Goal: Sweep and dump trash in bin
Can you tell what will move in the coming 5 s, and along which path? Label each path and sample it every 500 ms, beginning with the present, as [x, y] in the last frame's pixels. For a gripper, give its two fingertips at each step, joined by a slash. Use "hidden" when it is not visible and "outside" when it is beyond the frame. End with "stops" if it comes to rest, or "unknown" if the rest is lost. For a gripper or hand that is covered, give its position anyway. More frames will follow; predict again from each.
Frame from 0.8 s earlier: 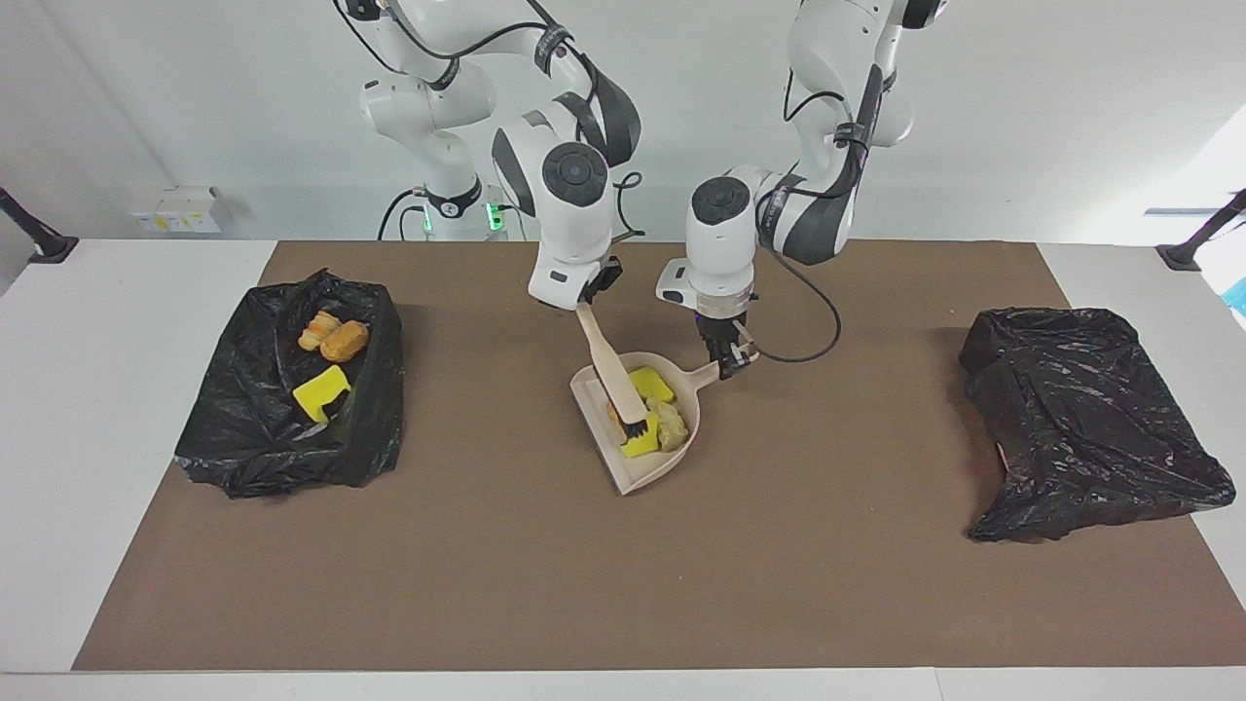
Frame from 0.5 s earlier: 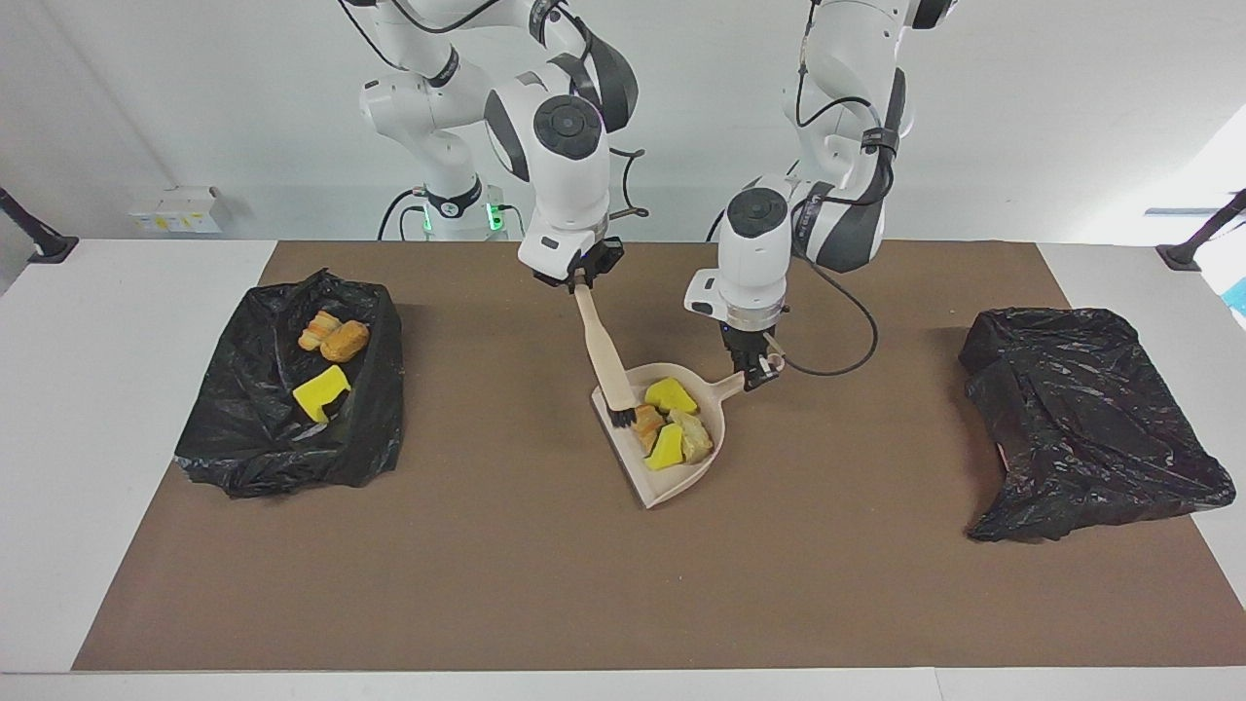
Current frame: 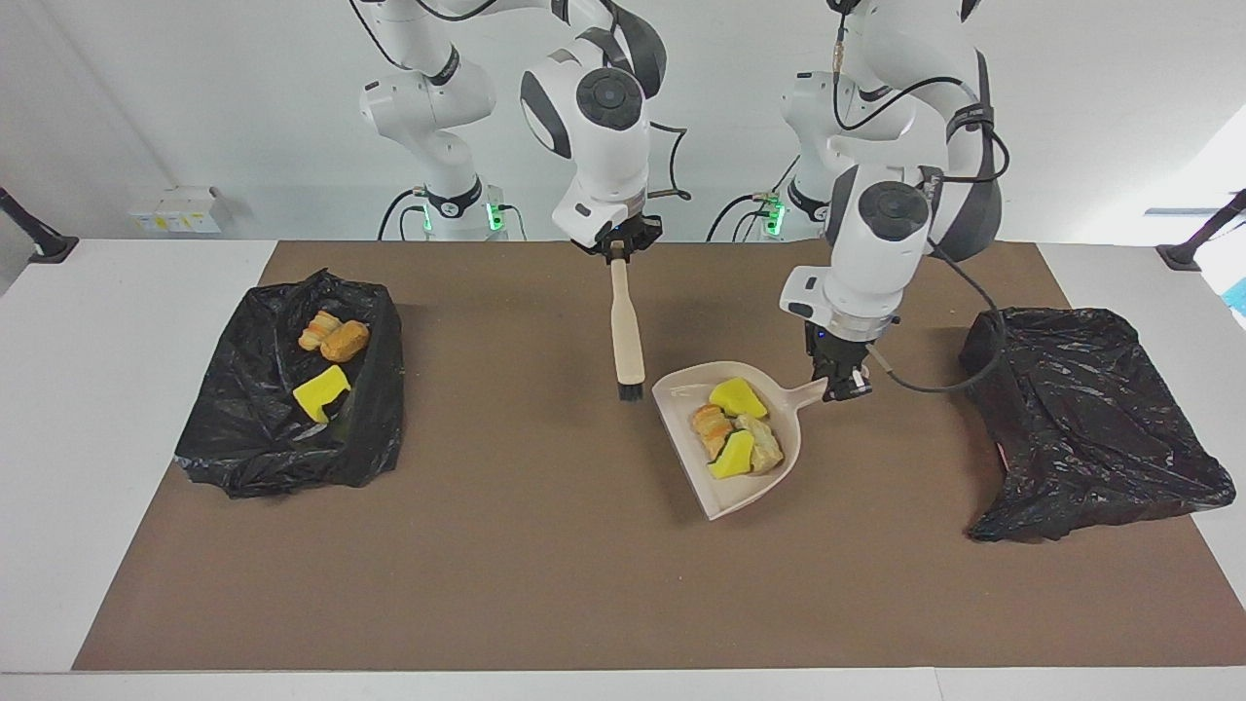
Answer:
beige hand brush: [625, 325] [660, 286] [684, 285] [679, 292] stops
beige dustpan: [732, 432] [852, 408] [974, 376] [1078, 356] [1145, 363] [1180, 369] [1187, 343] [1116, 350] [1001, 372] [892, 386] [790, 388]
yellow and green sponge piece: [738, 399] [854, 376] [976, 348] [1077, 328] [1135, 332] [1142, 352] [1103, 365] [1069, 368] stops
yellow sponge piece: [734, 454] [854, 434] [975, 401] [1077, 380] [1112, 393] [1069, 416] [1047, 415] stops
orange-crusted bread piece: [711, 428] [827, 406] [947, 374] [1045, 355] [1104, 375] [1122, 417] [1096, 432] stops
pale beige food piece: [761, 442] [881, 426] [1002, 398] [1107, 376] [1135, 377] [1064, 391] stops
robot's left gripper: [819, 383]/[829, 399] [953, 369]/[964, 387] [1082, 347]/[1093, 365] [1190, 311]/[1203, 328] outside outside outside [1209, 253]/[1230, 268] [1054, 280]/[1075, 291] [909, 288]/[931, 293] [786, 295]/[807, 297]
robot's right gripper: [610, 260]/[625, 259] [647, 227]/[661, 227] [675, 233]/[688, 233] [667, 242]/[679, 242] [668, 247]/[680, 246] [668, 250]/[685, 249] [658, 266]/[697, 266] [583, 307]/[636, 312] [449, 294]/[513, 299] [384, 256]/[450, 267] [332, 239]/[395, 256]

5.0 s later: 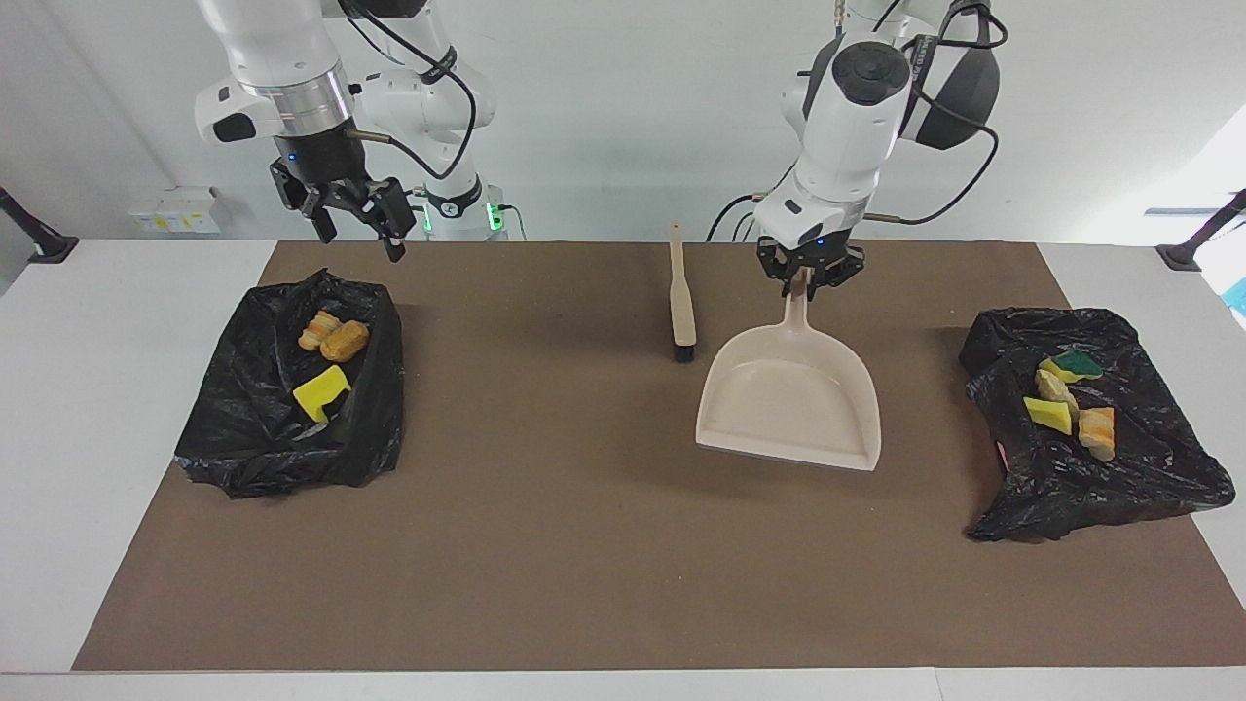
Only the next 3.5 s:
beige dustpan: [790, 388] [700, 453] [685, 461] stops
robot's left gripper: [786, 295]/[807, 297] [691, 364]/[710, 365] [676, 376]/[697, 377] [699, 369]/[756, 368] [831, 355]/[894, 354] [926, 333]/[992, 336] [985, 309]/[1052, 312] [937, 282]/[1004, 289]
robot's right gripper: [332, 239]/[395, 256] [299, 239]/[363, 256] [301, 231]/[365, 248] [299, 220]/[369, 231] stops

